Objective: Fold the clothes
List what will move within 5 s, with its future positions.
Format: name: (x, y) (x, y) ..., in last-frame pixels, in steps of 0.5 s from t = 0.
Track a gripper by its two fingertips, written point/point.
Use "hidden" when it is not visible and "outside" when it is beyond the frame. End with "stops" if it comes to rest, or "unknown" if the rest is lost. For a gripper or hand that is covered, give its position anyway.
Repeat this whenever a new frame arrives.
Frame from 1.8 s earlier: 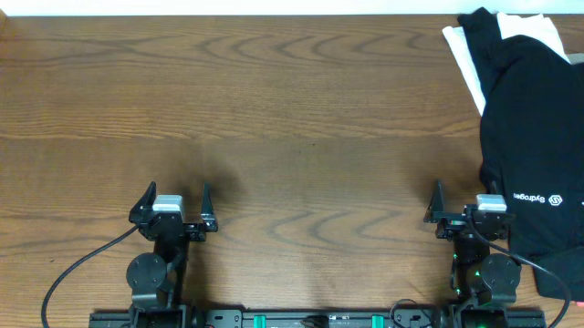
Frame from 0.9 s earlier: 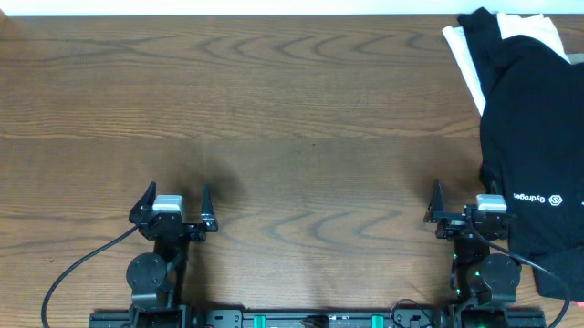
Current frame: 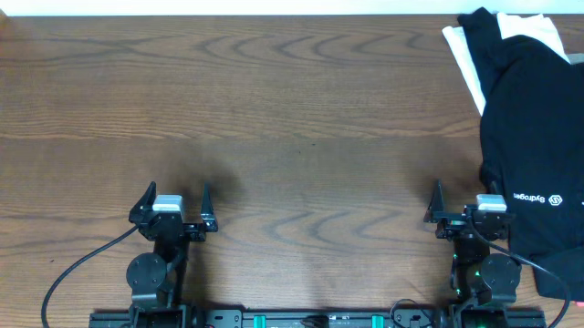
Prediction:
robot's left gripper: (163, 180)/(212, 184) (163, 180)/(212, 184) (163, 180)/(212, 184) (163, 180)/(212, 184) (163, 180)/(212, 184) (164, 182)/(212, 184) (165, 181)/(212, 181) (165, 171)/(213, 170) (183, 167)/(228, 170) (190, 169)/(232, 169) (192, 169)/(234, 168)
robot's right gripper: (437, 181)/(490, 183) (437, 181)/(490, 183) (437, 181)/(490, 183) (437, 181)/(490, 183) (437, 181)/(490, 183) (438, 181)/(491, 183) (446, 177)/(499, 182) (447, 168)/(502, 172) (449, 174)/(501, 184) (454, 186)/(499, 196) (469, 196)/(509, 208)

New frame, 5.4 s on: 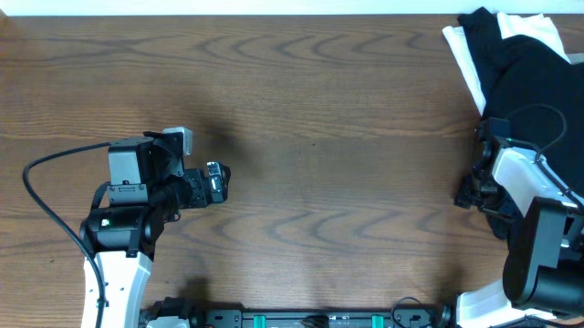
black T-shirt with white logo: (540, 164) (539, 163) (535, 157) (503, 152) (466, 149) (447, 146) (440, 148) (440, 148) (440, 148) (439, 148) (410, 132)
robot's left gripper: (192, 168)/(234, 167) (192, 168)/(234, 167) (193, 167)/(233, 166) (193, 166)/(232, 165) (193, 165)/(232, 165) (199, 159)/(241, 161) (277, 150)/(313, 158) (310, 147)/(343, 149) (319, 139)/(336, 139) (326, 135)/(326, 135) (283, 101)/(284, 101)
robot's right gripper: (473, 207)/(508, 218) (495, 217)/(495, 217) (461, 168)/(461, 168) (367, 139)/(367, 139) (308, 117)/(308, 117) (333, 111)/(350, 106) (430, 141)/(457, 145) (437, 152)/(465, 156) (437, 155)/(465, 159) stops

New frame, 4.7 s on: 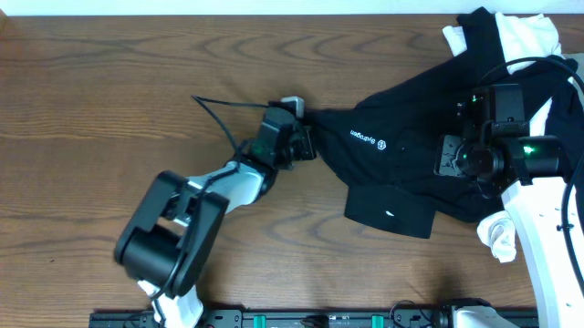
black T-shirt with white logo: (439, 148) (391, 122) (345, 121) (327, 120) stops
robot's left gripper: (318, 128)/(319, 128) (242, 86)/(242, 86) (176, 92)/(202, 81) (237, 149)/(269, 140) (285, 169)/(320, 171) (285, 170)/(321, 173) (297, 176)/(332, 182) (314, 181)/(351, 181) (322, 190)/(360, 180) (335, 186)/(358, 176) (345, 190)/(367, 181)
robot's right gripper: (438, 156)/(466, 161) (440, 157)/(469, 161) (440, 157)/(469, 161) (451, 160)/(461, 162) (457, 175)/(467, 178) (476, 205)/(482, 207) (523, 212)/(531, 218) (495, 157)/(508, 163) (490, 159)/(502, 165) stops

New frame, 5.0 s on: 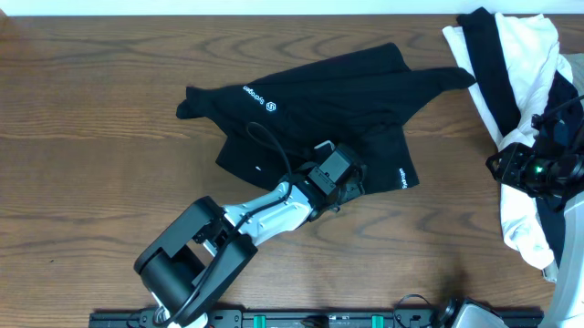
black T-shirt with white logo: (327, 120) (327, 120) (327, 120) (322, 130) (317, 139) (315, 143) (315, 143) (315, 143) (315, 143) (315, 143) (330, 154)
robot's left gripper: (345, 190)/(367, 181) (348, 187)/(354, 184) (343, 183)/(354, 179) (316, 191)/(317, 191) (232, 188)/(233, 188) (224, 186)/(225, 186) (222, 185)/(223, 185) (222, 185)/(223, 185) (222, 185)/(223, 185) (221, 185)/(222, 185) (220, 178)/(220, 178)
robot's right gripper: (489, 161)/(501, 167) (488, 162)/(500, 168) (488, 162)/(500, 168) (488, 163)/(500, 168) (488, 163)/(501, 168) (484, 165)/(496, 171) (455, 165)/(469, 170) (443, 172)/(456, 175) (441, 175)/(448, 177) (440, 177)/(440, 177) (474, 139)/(474, 139)

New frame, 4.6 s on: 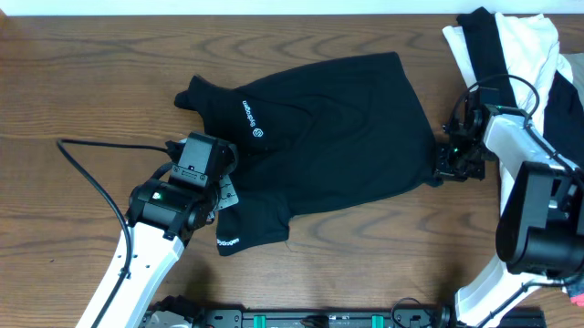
black T-shirt with white logo: (315, 143) (334, 156) (353, 170) (360, 156) (347, 103) (335, 78) (328, 110) (327, 142) (327, 145) (327, 142) (327, 138)
robot's left gripper: (221, 184)/(222, 184) (217, 166)/(218, 166) (168, 130)/(170, 130) (152, 120)/(154, 120) (211, 6)/(212, 6) outside (209, 138)/(210, 138) (219, 184)/(220, 184) (226, 153)/(227, 152) (229, 164)/(230, 164) (234, 144)/(235, 144)
robot's right gripper: (441, 176)/(441, 176) (489, 133)/(489, 133) (576, 119)/(576, 119) outside (529, 46)/(529, 46) (545, 35)/(545, 35) (509, 137)/(509, 137) (492, 188)/(492, 188) (492, 169)/(492, 169) (491, 164)/(491, 164) (482, 162)/(482, 162)

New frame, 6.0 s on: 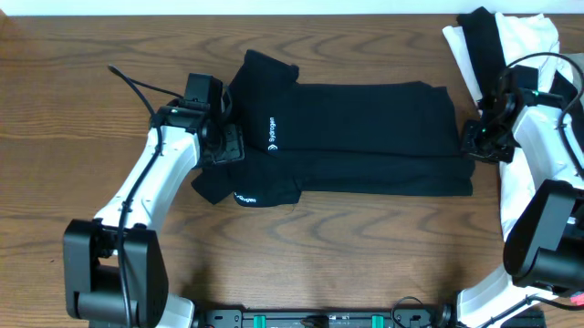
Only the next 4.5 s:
black T-shirt with white logo: (327, 138) (327, 138) (327, 138) (326, 136) (323, 129) stops
robot's left gripper: (215, 152)/(244, 147) (191, 111)/(207, 106) (226, 126)/(227, 126) (233, 129)/(234, 128) (221, 110)/(224, 110) (199, 104)/(225, 101) (190, 162)/(219, 154) (211, 178)/(239, 171) (218, 168)/(244, 161) (245, 163)/(247, 163)
robot's right gripper: (461, 153)/(470, 156) (443, 155)/(451, 156) (444, 160)/(450, 161) (444, 163)/(450, 164) (443, 163)/(451, 165) (443, 164)/(451, 165) (443, 166)/(451, 167) (440, 175)/(449, 176) stops

